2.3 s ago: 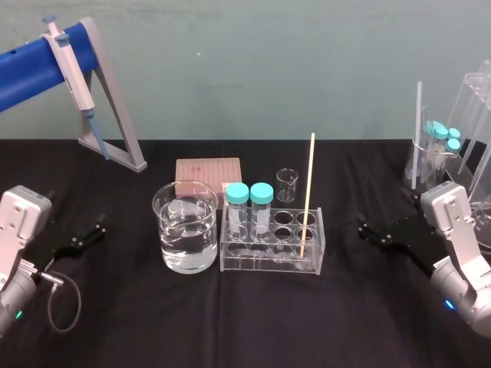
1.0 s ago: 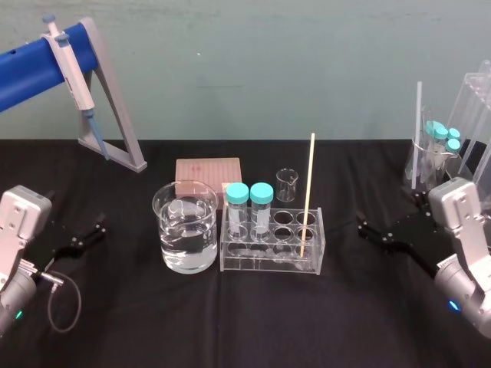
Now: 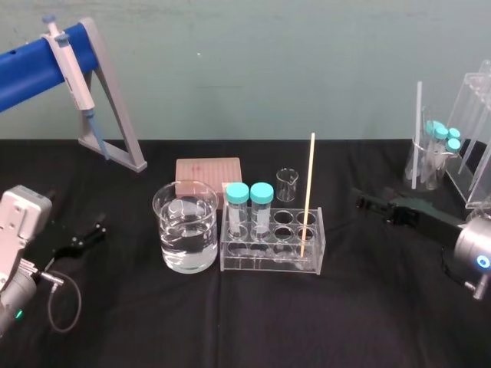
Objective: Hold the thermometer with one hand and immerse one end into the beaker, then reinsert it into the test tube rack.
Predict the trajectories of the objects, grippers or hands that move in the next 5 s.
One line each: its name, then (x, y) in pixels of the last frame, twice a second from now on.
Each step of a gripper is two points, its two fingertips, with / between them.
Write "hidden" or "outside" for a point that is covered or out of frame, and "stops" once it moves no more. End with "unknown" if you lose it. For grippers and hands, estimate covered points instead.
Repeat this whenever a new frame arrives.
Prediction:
thin wooden stick (thermometer): (308, 195) (308, 195) (308, 195) (308, 195) (308, 195) (308, 195) (308, 195) (306, 194) (306, 190) (300, 169) (291, 137)
robot's right gripper: (349, 190)/(380, 190) (326, 177)/(355, 179) (299, 169)/(329, 171) (281, 163)/(310, 165) (276, 164)/(305, 166) (280, 168)/(306, 170) (290, 167)/(303, 168) (299, 163)/(301, 163) (297, 161)/(300, 160) (297, 149)/(299, 148) (308, 114)/(310, 113)

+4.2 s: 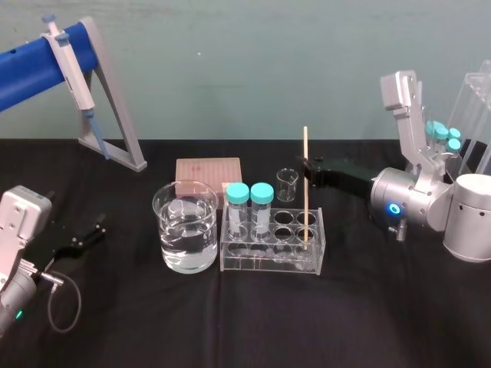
thin wooden stick (thermometer): (305, 188) (296, 156) (287, 125) (265, 111) (225, 122) (184, 134) (176, 153) (178, 166) (183, 175) stops
robot's right gripper: (295, 159)/(297, 158) (301, 137)/(304, 136) (304, 98)/(307, 97) (244, 71)/(247, 69) (189, 84)/(192, 82) (163, 105)/(166, 103) (162, 127)/(164, 126) (164, 140)/(166, 138) (170, 147)/(172, 145) stops

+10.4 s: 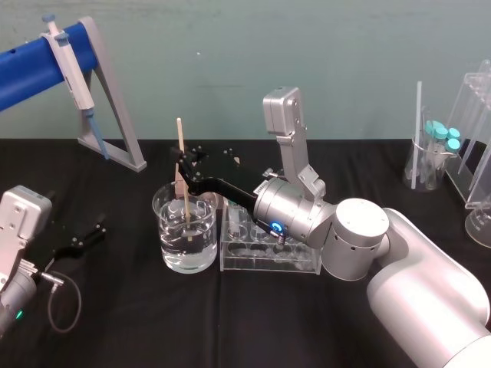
thin wooden stick (thermometer): (184, 176) (184, 176) (184, 176) (184, 176) (184, 176) (186, 160) (236, 99) (275, 89) (299, 119) (324, 149) (318, 157)
robot's right gripper: (170, 149)/(172, 147) (170, 149)/(172, 147) (170, 149)/(172, 147) (170, 149)/(172, 147) (170, 149)/(172, 147) (171, 134)/(173, 132) (205, 66)/(207, 65) (305, 40)/(309, 39) (327, 99)/(330, 97) (317, 120)/(319, 118) (307, 128)/(309, 127)

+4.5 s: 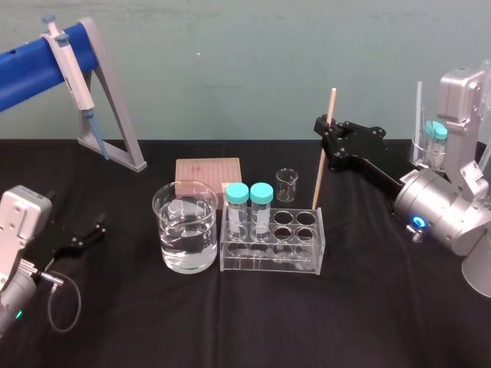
thin wooden stick (thermometer): (324, 149) (318, 157) (312, 166) (307, 174) (305, 184) (306, 188) stops
robot's right gripper: (317, 120)/(319, 118) (307, 128)/(309, 127) (302, 137)/(305, 136) (299, 147)/(301, 146) (296, 157)/(298, 155) (297, 164)/(300, 163) (290, 165)/(305, 158) (290, 158)/(322, 144) (355, 126)/(405, 112) (354, 173)/(399, 167) (346, 186)/(389, 179)

